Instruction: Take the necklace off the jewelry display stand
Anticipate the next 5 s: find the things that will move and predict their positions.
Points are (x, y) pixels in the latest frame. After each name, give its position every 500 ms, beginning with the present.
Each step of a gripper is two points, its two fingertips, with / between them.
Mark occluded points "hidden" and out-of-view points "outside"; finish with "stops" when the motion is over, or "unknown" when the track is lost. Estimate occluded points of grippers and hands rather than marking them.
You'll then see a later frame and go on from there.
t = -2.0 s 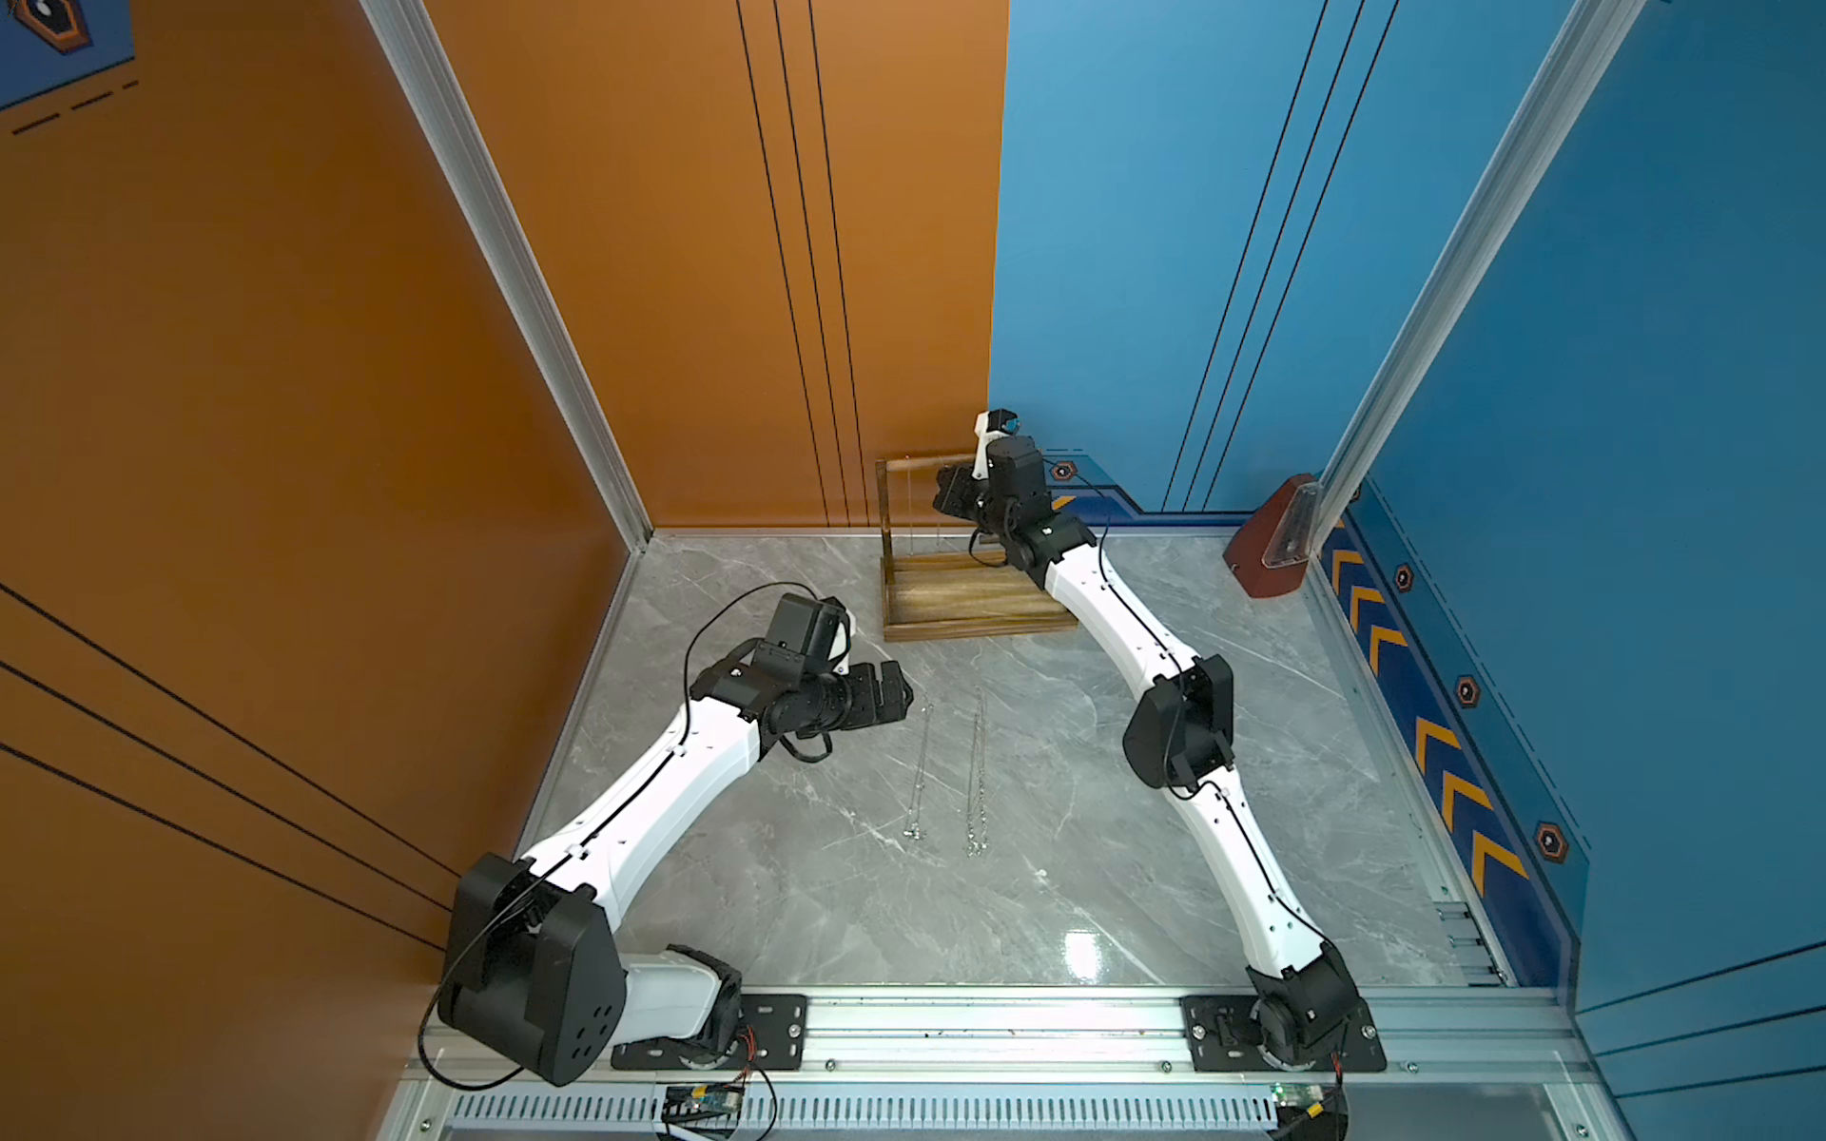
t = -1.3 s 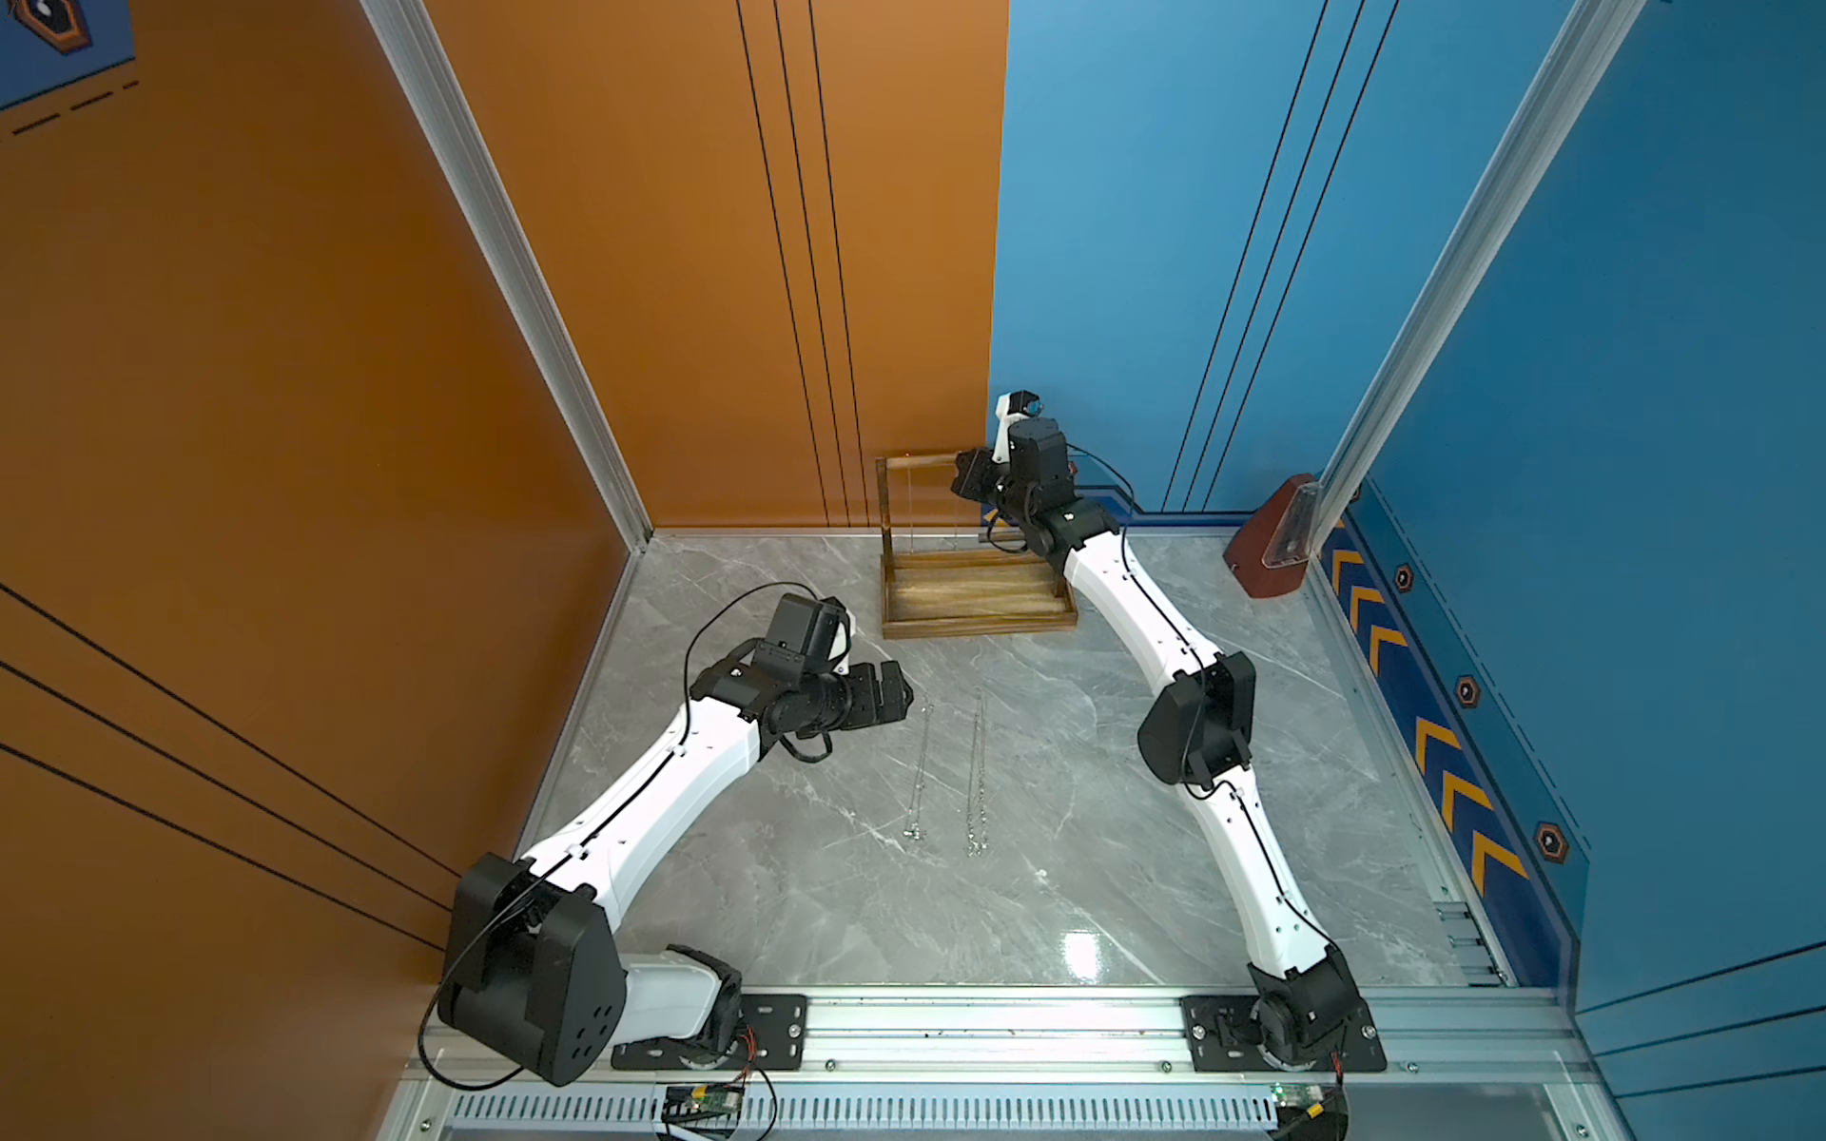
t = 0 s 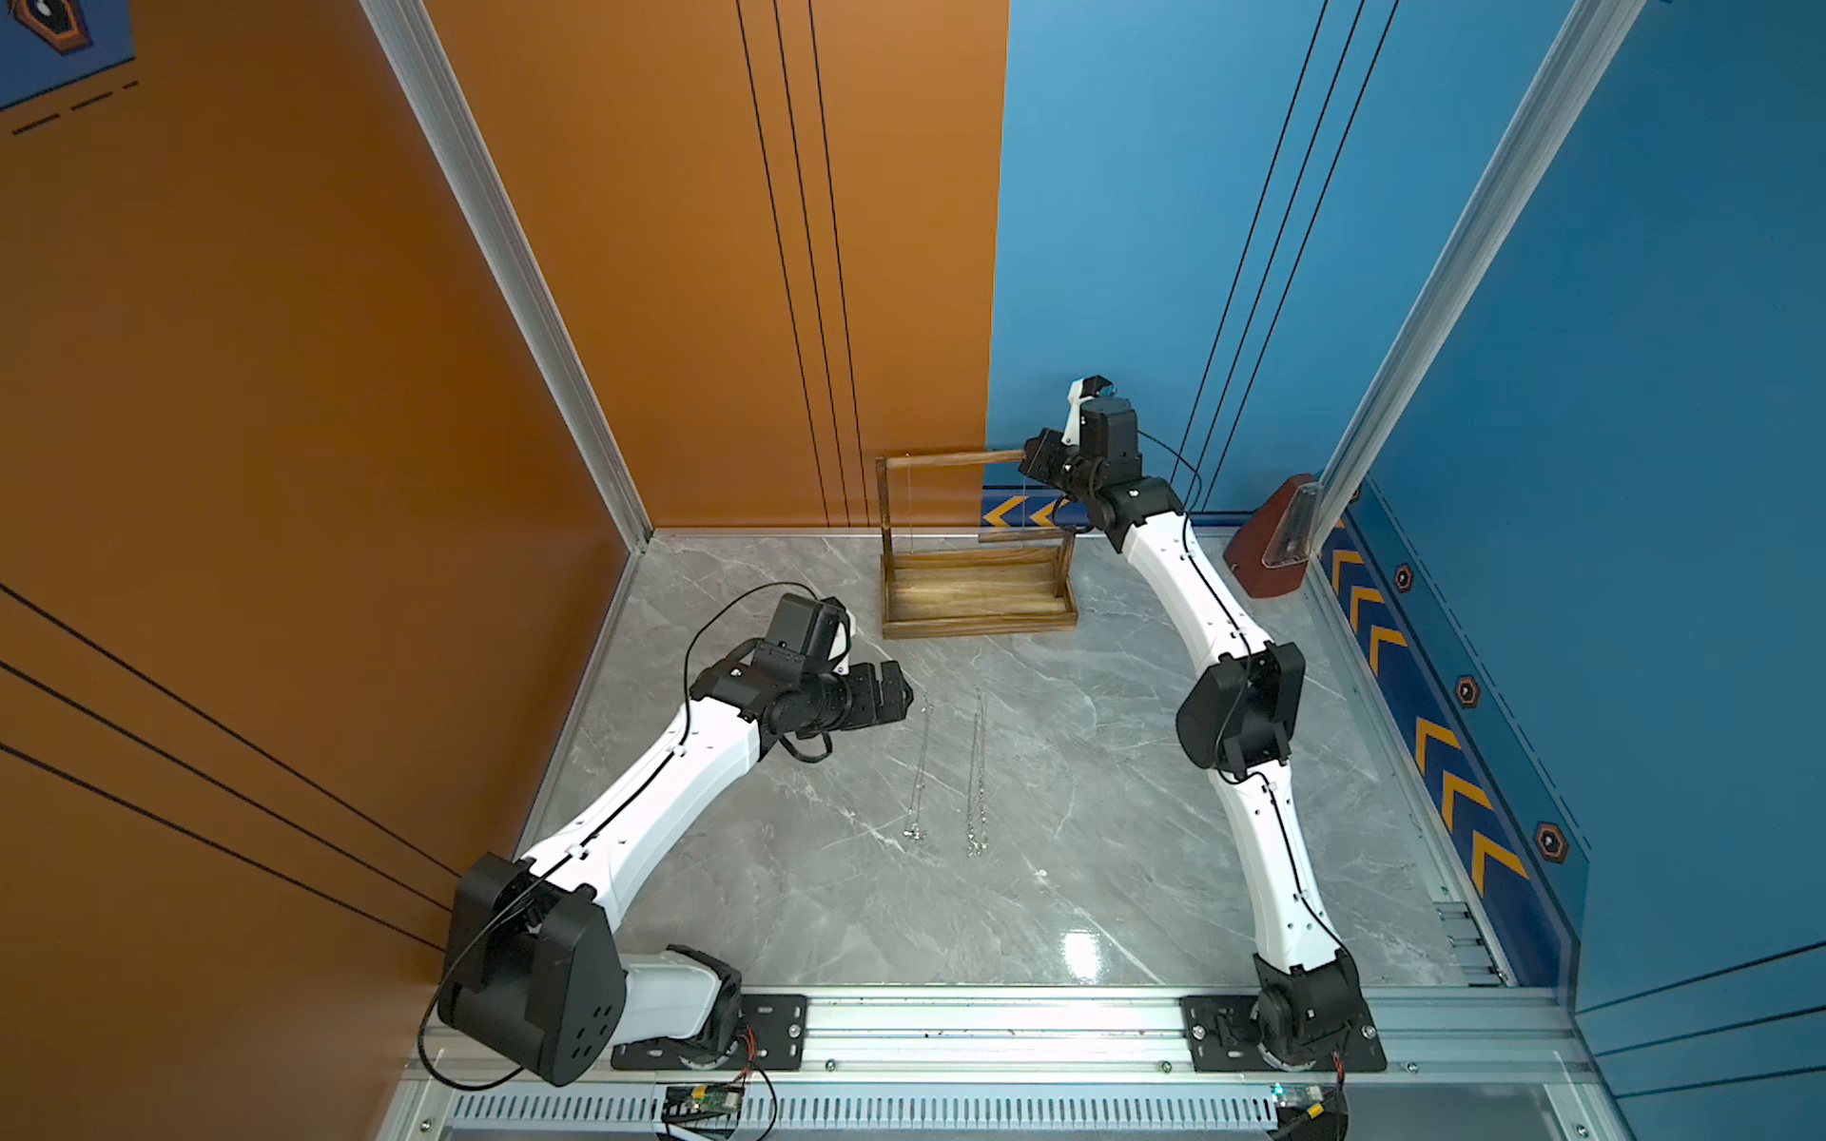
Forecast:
thin chain necklace with small pendant: (1019, 511) (1042, 506) (1063, 496) (1081, 480) (1100, 479) (1111, 500) (1108, 548) (1104, 590) (1104, 625) (1097, 651) (1096, 660)
robot's left gripper: (845, 710)/(911, 696) (846, 710)/(911, 696) (862, 713)/(928, 707) (890, 706)/(959, 729) (918, 667)/(985, 709) (998, 581)/(1060, 622) (1052, 563)/(1092, 596) (1068, 566)/(1102, 594) (1075, 560)/(1109, 588) (1107, 576)/(1137, 607) (1117, 587)/(1138, 610)
robot's right gripper: (1029, 442)/(1029, 442) (1058, 429)/(1059, 429) (1072, 417)/(1073, 417) (1098, 372)/(1099, 372) (1122, 365)/(1123, 365) (1136, 371)/(1137, 372) (1124, 434)/(1125, 434) (1123, 477)/(1124, 477) (1122, 520)/(1123, 520) (1110, 551)/(1111, 552) (1113, 554)/(1114, 554)

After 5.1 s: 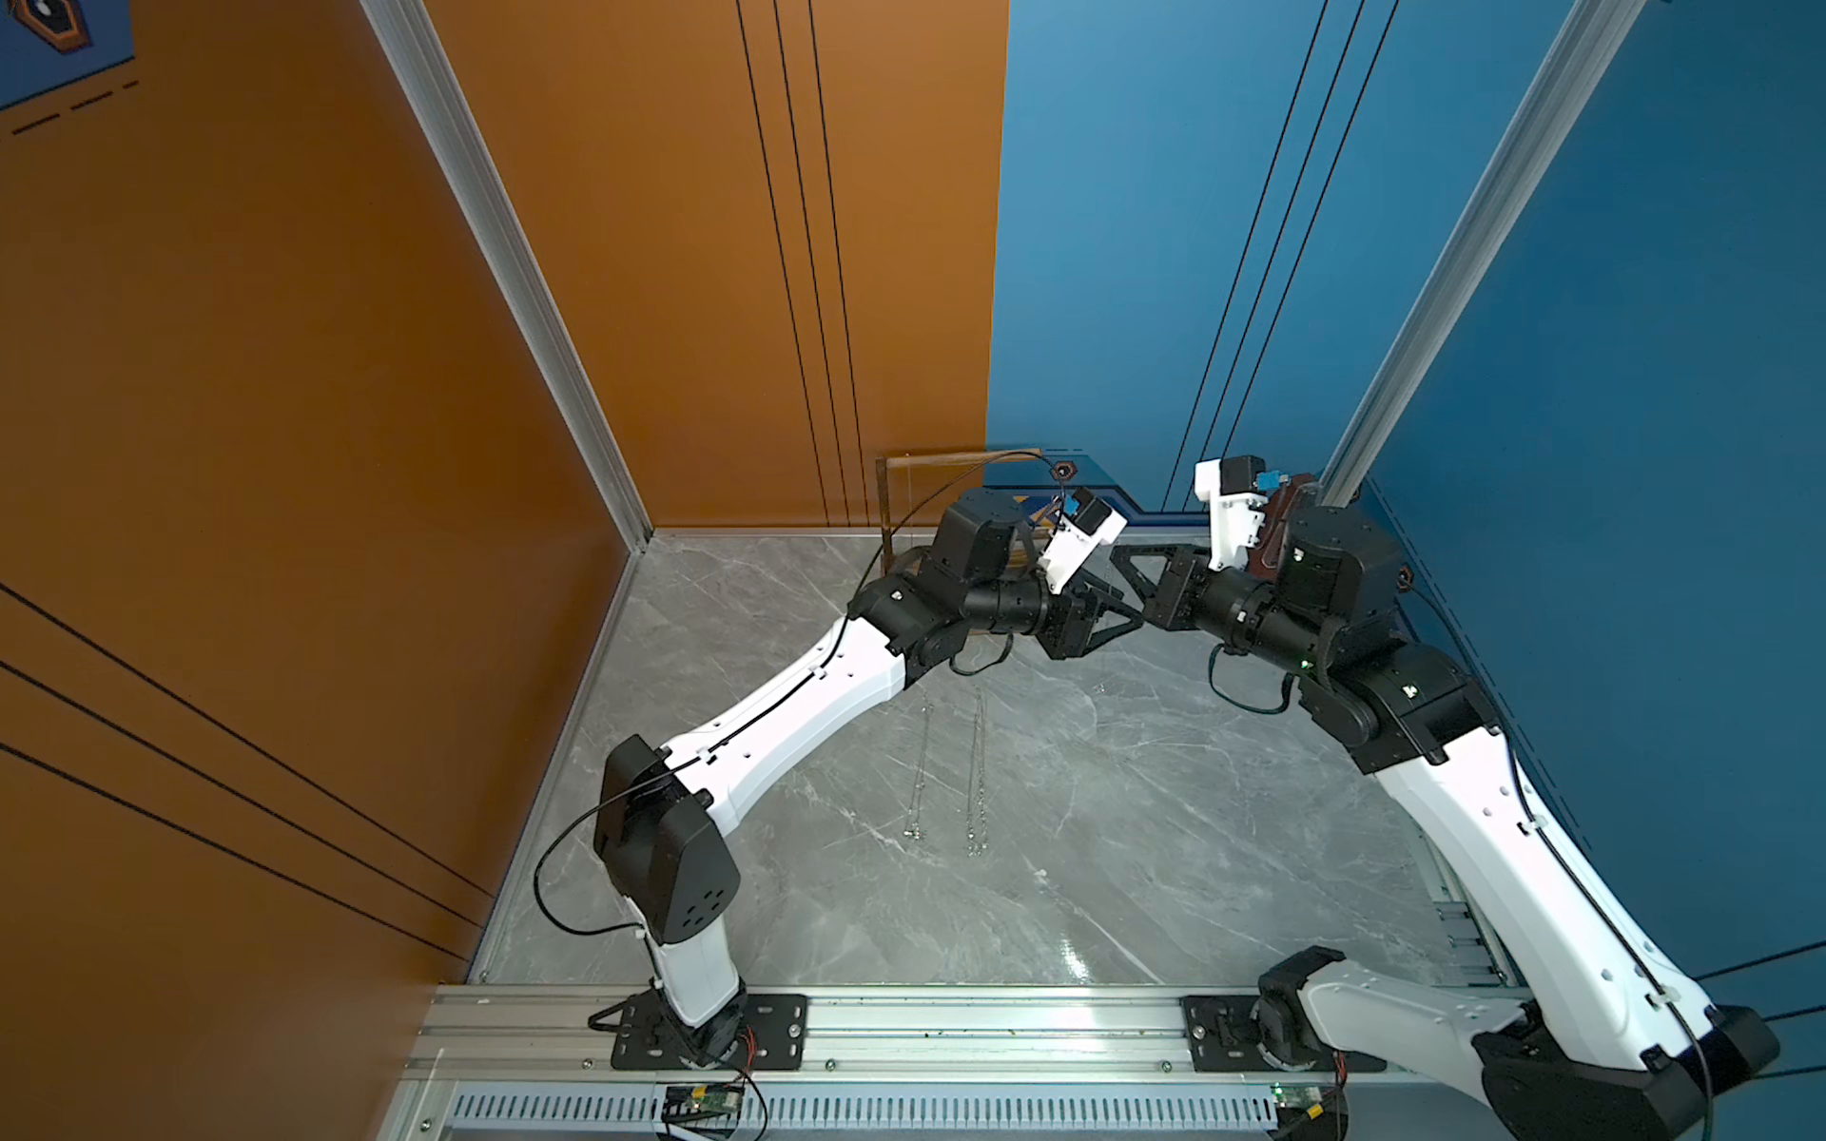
thin chain necklace with small pendant: (1096, 662) (1099, 667) (1099, 769) stops
robot's left gripper: (1123, 599)/(1143, 622) (1125, 623)/(1136, 636) (1116, 650)/(1128, 663) (1096, 665)/(1111, 679) (1034, 657)/(1077, 679) (986, 668)/(1038, 678) (971, 684)/(1028, 690) stops
robot's right gripper: (1114, 554)/(1114, 554) (1117, 560)/(1118, 560) (1129, 557)/(1130, 557) (1155, 566)/(1156, 567) (1154, 683)/(1177, 689) (1131, 767)/(1150, 770) (1118, 789)/(1136, 790) (1116, 788)/(1131, 789) (1118, 785)/(1125, 786) (1118, 779)/(1119, 780) (1114, 756)/(1115, 756)

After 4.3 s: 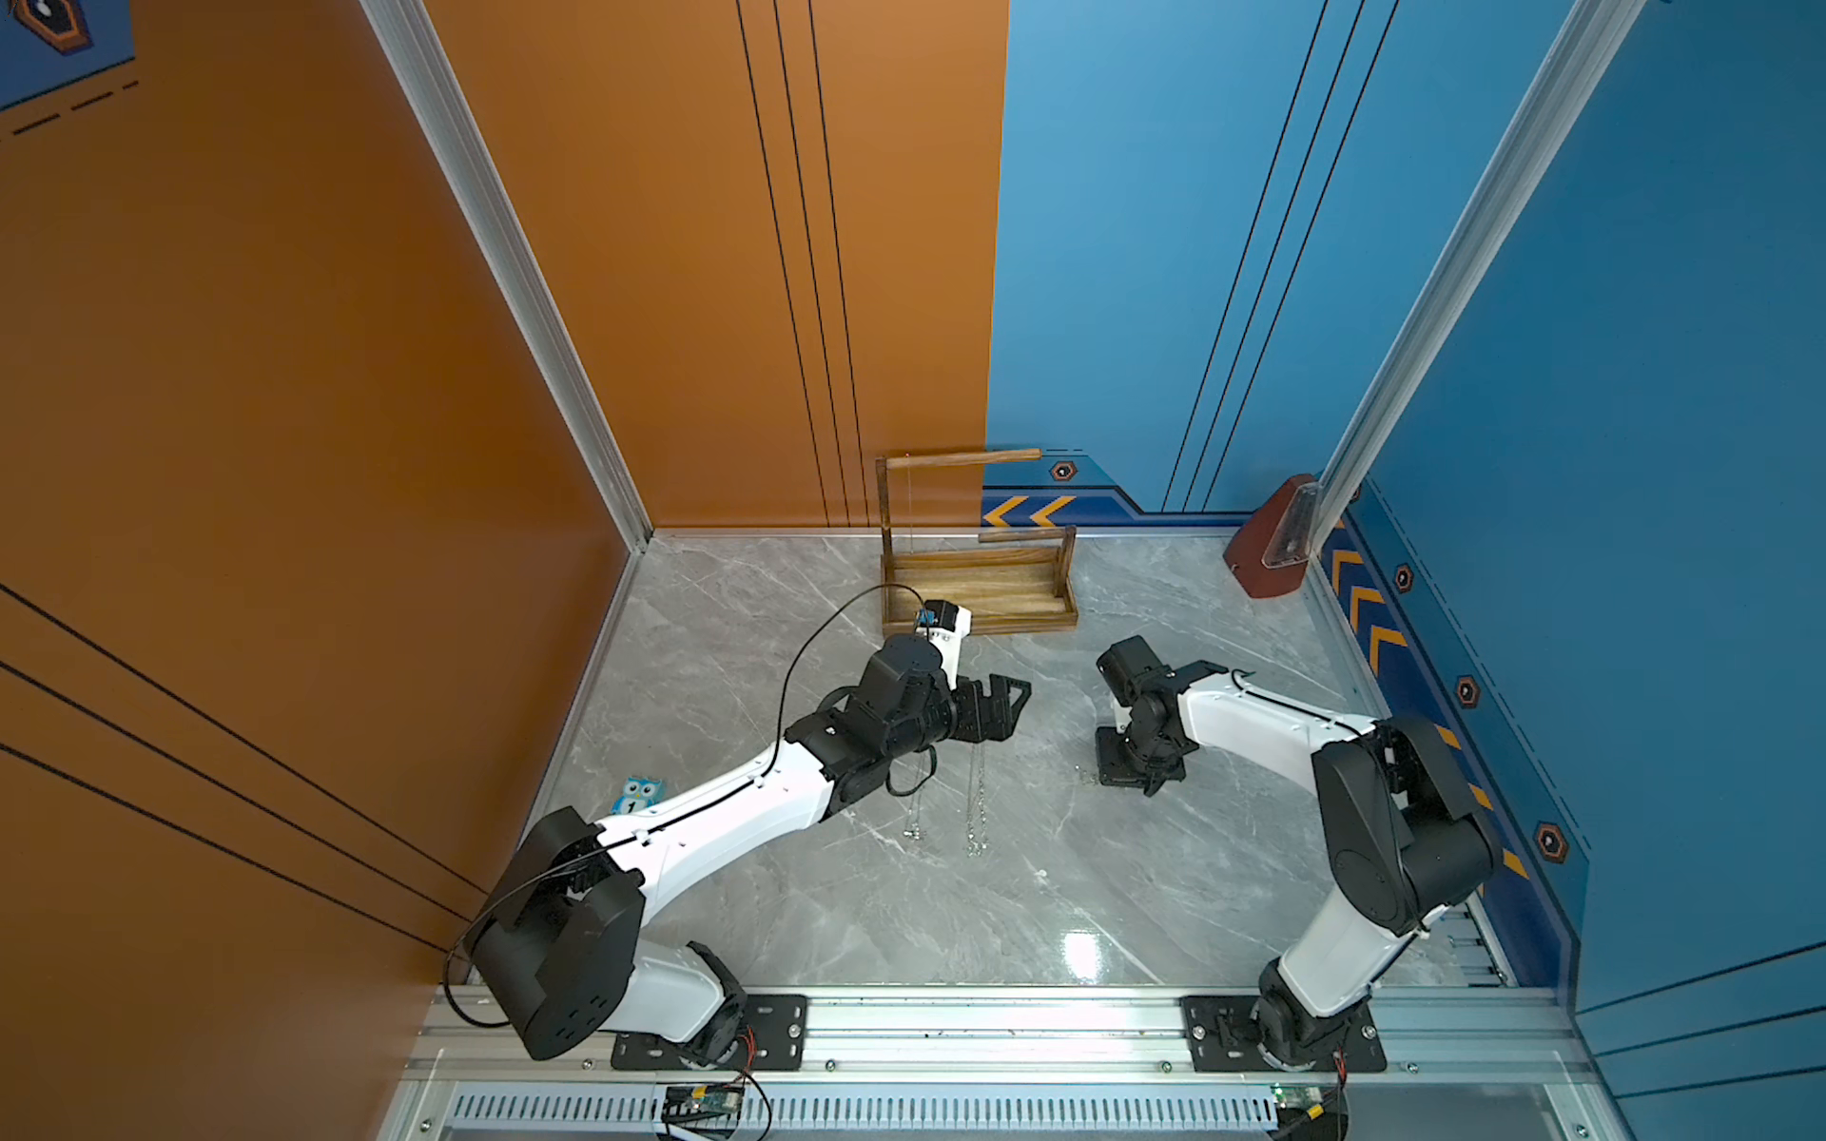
thin chain necklace with small pendant: (1099, 779) (1098, 779) (1097, 779) (1096, 779) (1096, 779) (1094, 779) (1093, 779) (1093, 779) (1097, 762) (1102, 741) (1104, 731)
robot's left gripper: (971, 683)/(1029, 689) (971, 683)/(1028, 689) (988, 696)/(1047, 708) (995, 699)/(1054, 712) (995, 699)/(1054, 712) (995, 698)/(1054, 712) (994, 696)/(1054, 710) (994, 691)/(1054, 705) (993, 688)/(1053, 704) (1011, 695)/(1068, 727) (1062, 706)/(1108, 751)
robot's right gripper: (1119, 781)/(1120, 781) (1116, 776)/(1117, 776) (1116, 740)/(1117, 741) (1102, 776)/(1124, 777) (1096, 771)/(1111, 771) (1093, 770)/(1105, 769) (1098, 772)/(1107, 771) (1106, 775)/(1108, 775) (1107, 730)/(1108, 730) (1116, 677)/(1117, 677) (1118, 649)/(1119, 650)

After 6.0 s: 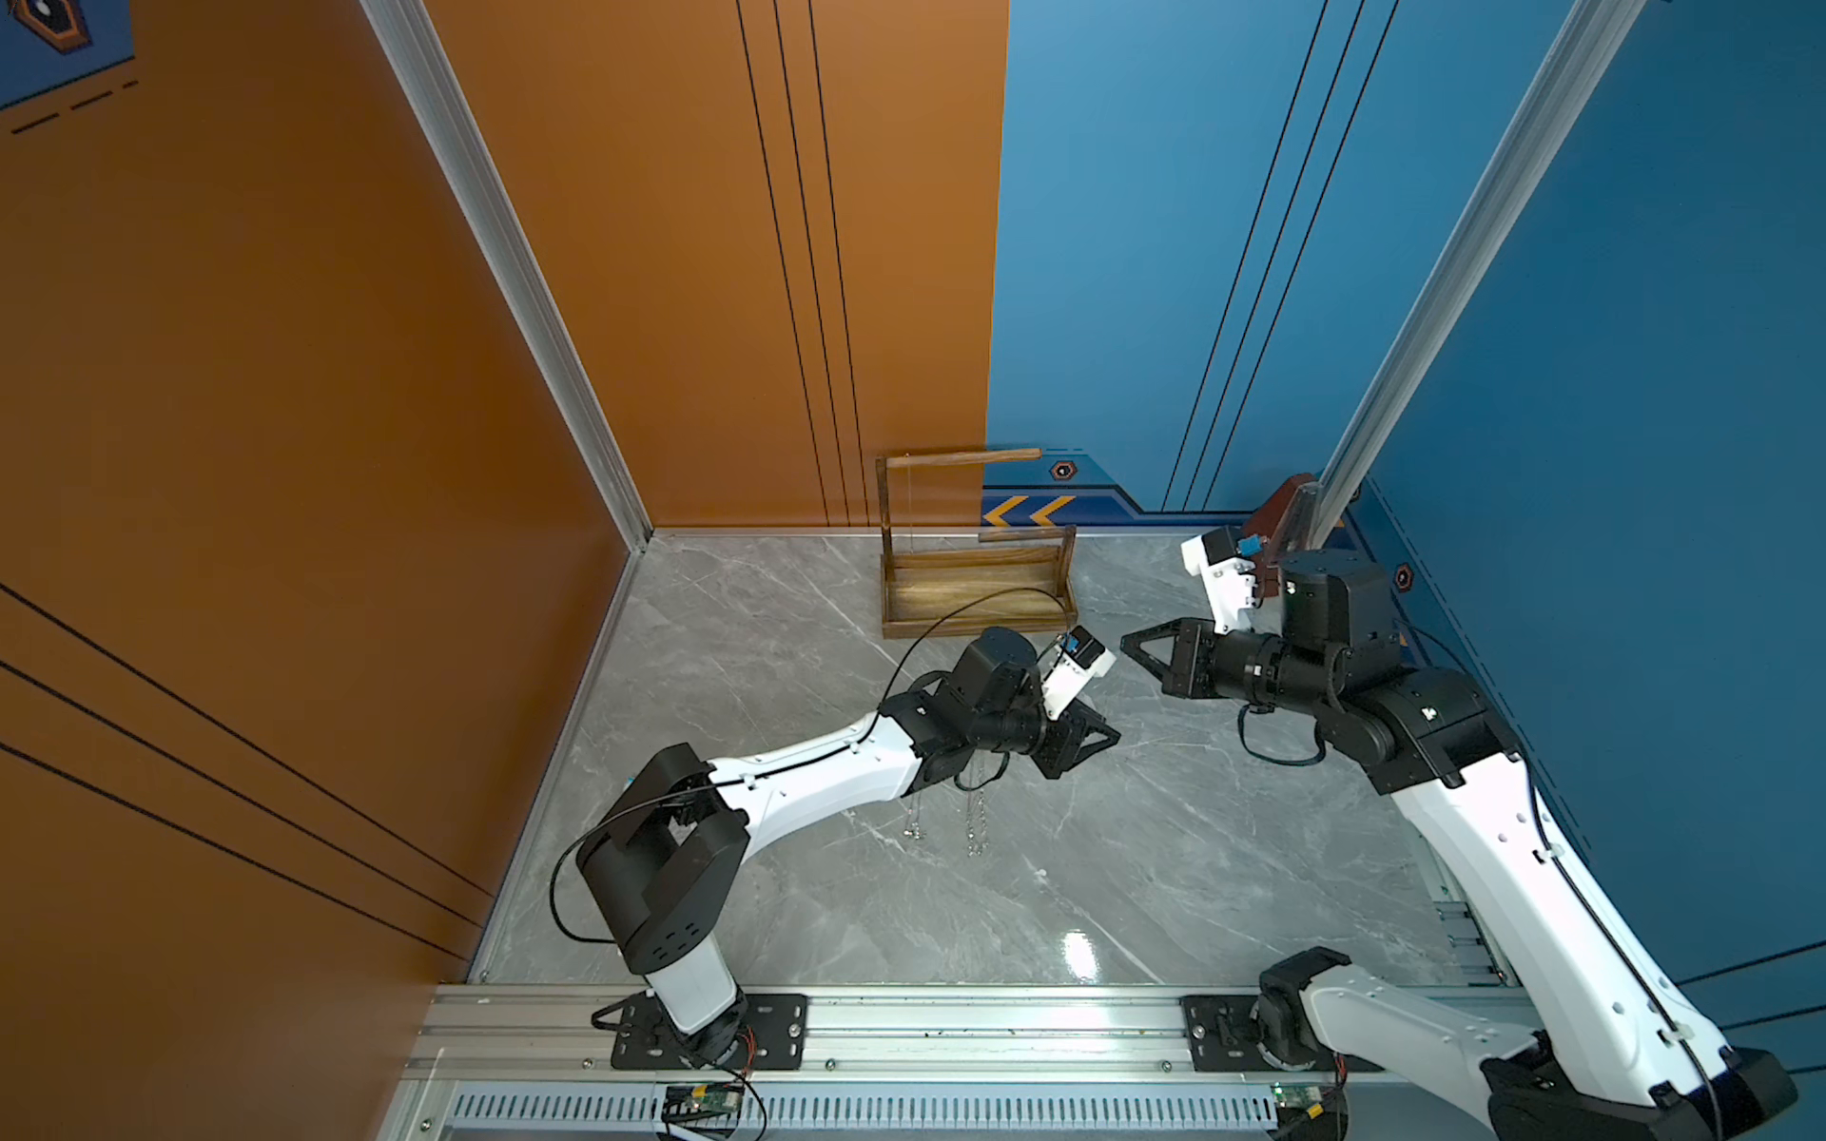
thin chain necklace with small pendant: (1104, 725) (1106, 736) (1104, 747) (1092, 762) (1083, 772) (1084, 775) (1087, 773) (1071, 796) (1058, 806) (1048, 795) (1038, 779)
robot's left gripper: (1105, 725)/(1118, 740) (1098, 745)/(1099, 747) (1076, 751)/(1077, 752) (1057, 762)/(1073, 774) (1042, 768)/(1084, 807) (1103, 769)/(1121, 792) (1115, 780)/(1116, 781) (1073, 815)/(1074, 816) (1039, 845)/(1041, 846) (1032, 837)/(1037, 838) (1031, 831)/(1043, 834)
robot's right gripper: (1124, 644)/(1125, 644) (1136, 643)/(1137, 643) (1129, 670)/(1130, 670) (1113, 688)/(1114, 688) (1099, 709)/(1100, 709) (1102, 712)/(1103, 712) (1108, 708)/(1109, 708) (1097, 739)/(1098, 739) (1078, 762)/(1079, 762) (1064, 741)/(1066, 741) (1051, 718)/(1052, 718)

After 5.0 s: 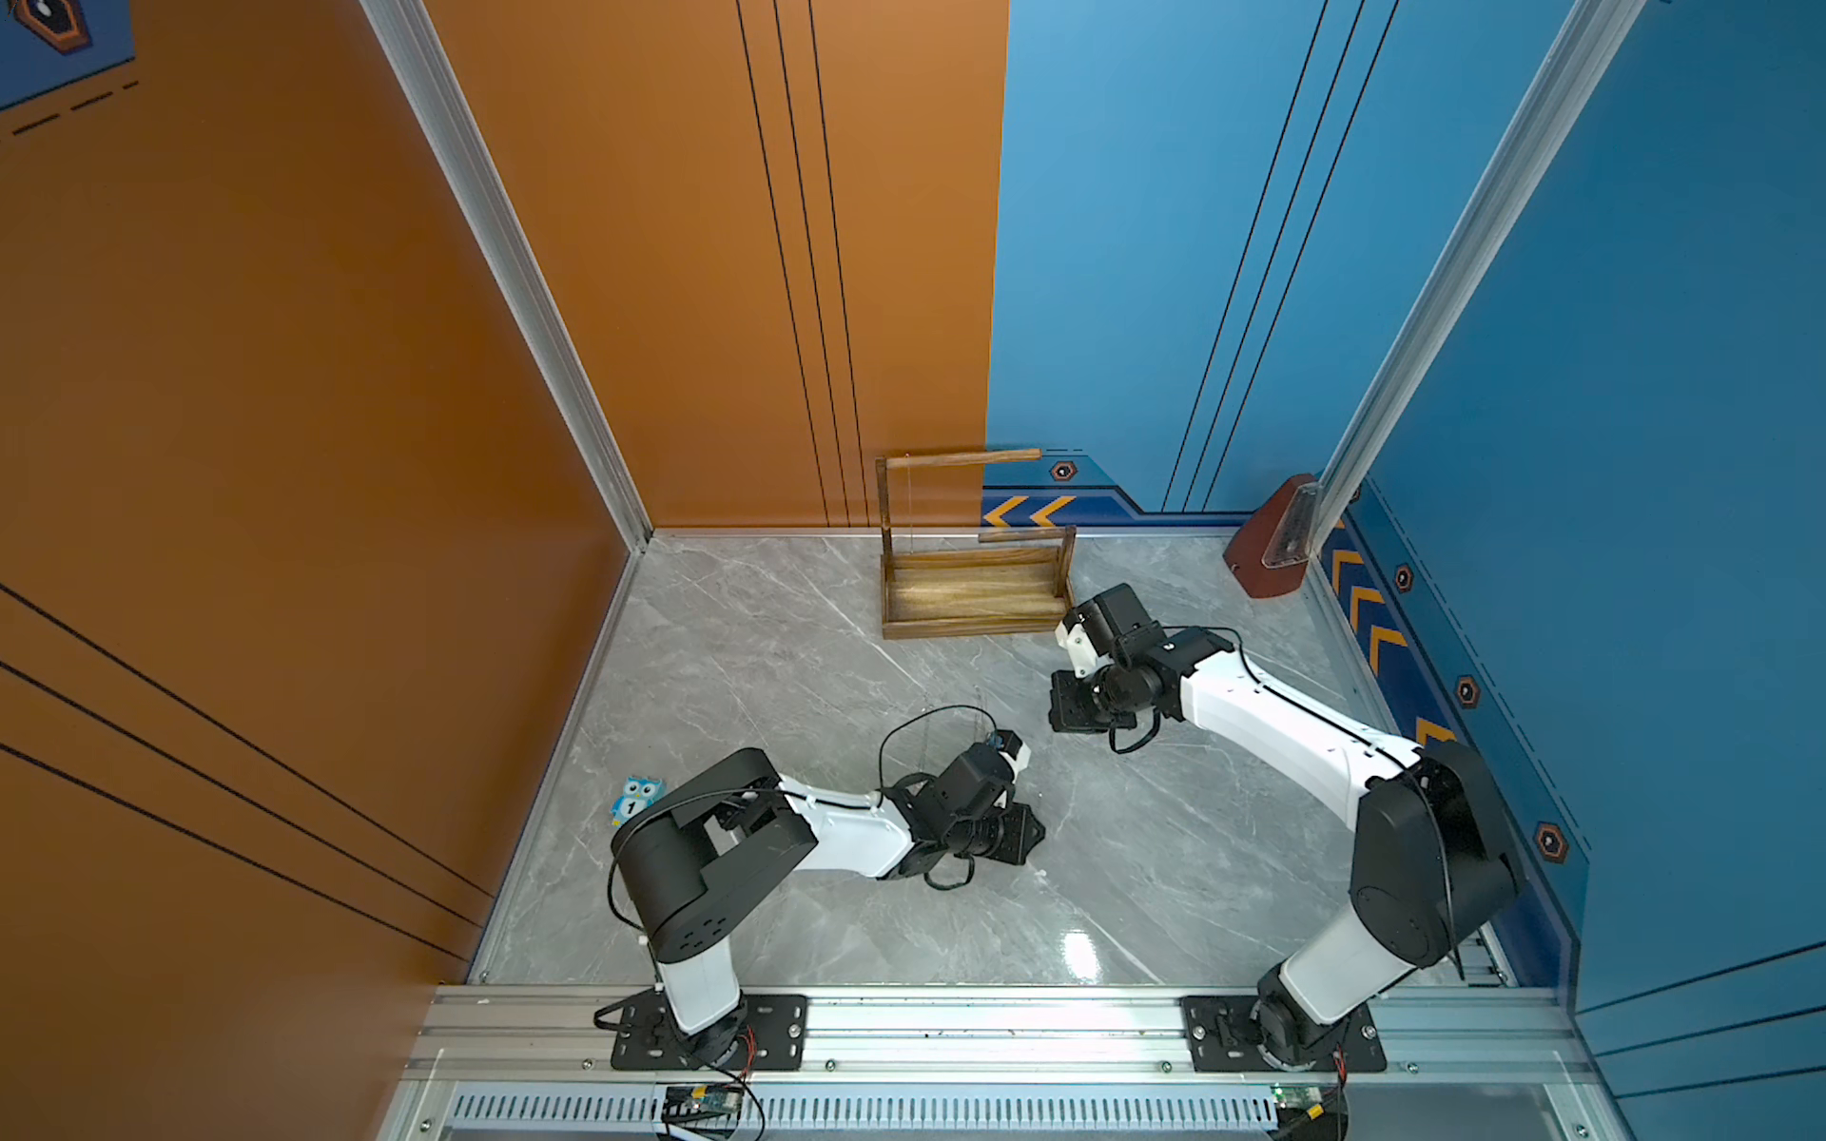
robot's left gripper: (1031, 831)/(1043, 834) (1019, 830)/(1033, 833) (1015, 831)/(1030, 835) (1019, 820)/(1038, 825) (975, 759)/(1036, 770) (894, 712)/(956, 706) (849, 693)/(913, 682) (812, 702)/(879, 690) stops
robot's right gripper: (1051, 718)/(1052, 718) (1032, 704)/(1033, 704) (1018, 696)/(1025, 696) (1010, 671)/(1037, 671) (1067, 625)/(1106, 632) (1138, 632)/(1183, 648) (1133, 650)/(1171, 659) (1042, 582)/(1076, 584) (942, 487)/(969, 493) (911, 491)/(933, 496) (898, 487)/(918, 489)

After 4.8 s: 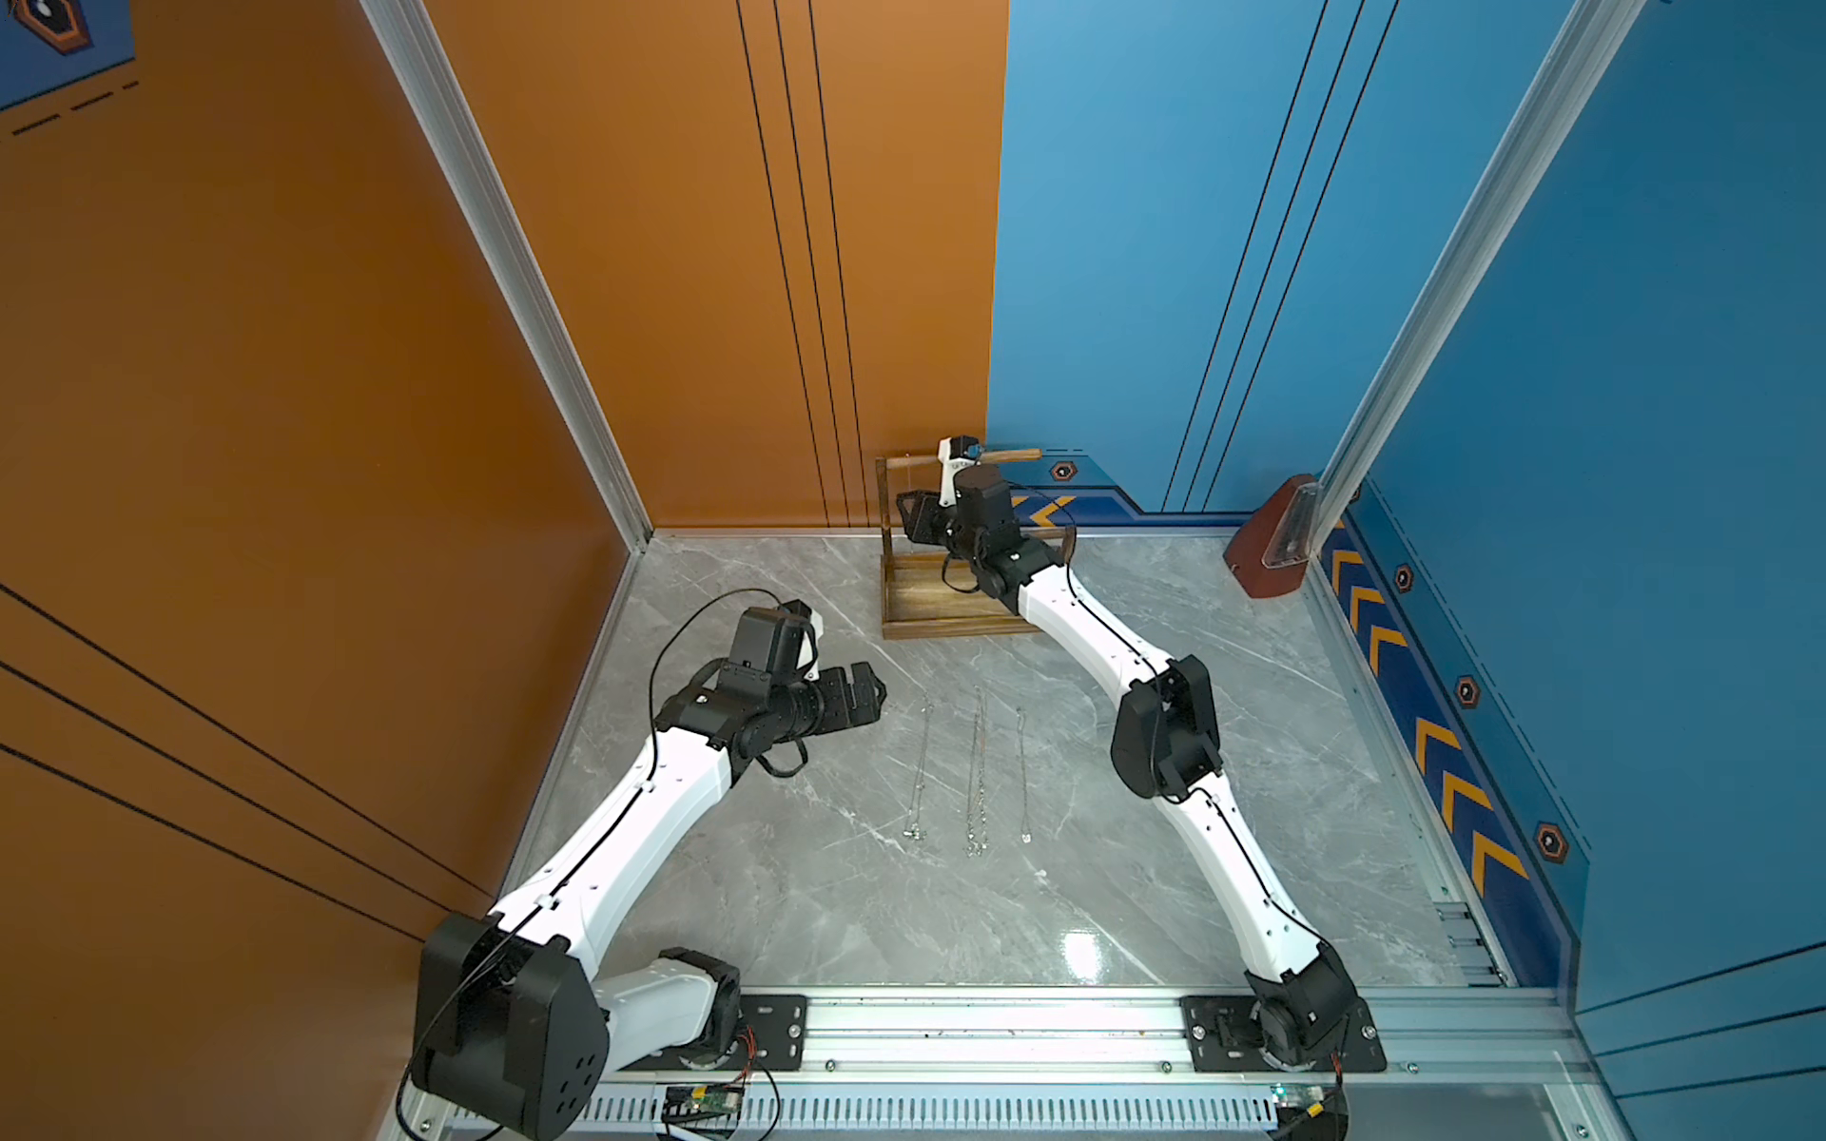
robot's right gripper: (898, 496)/(918, 498) (900, 475)/(920, 478) (903, 473)/(918, 475) (908, 468)/(915, 469) (914, 466)/(915, 466) (914, 460)/(915, 460) (917, 443)/(918, 444) (912, 449)/(925, 452) (903, 458)/(920, 461) stops

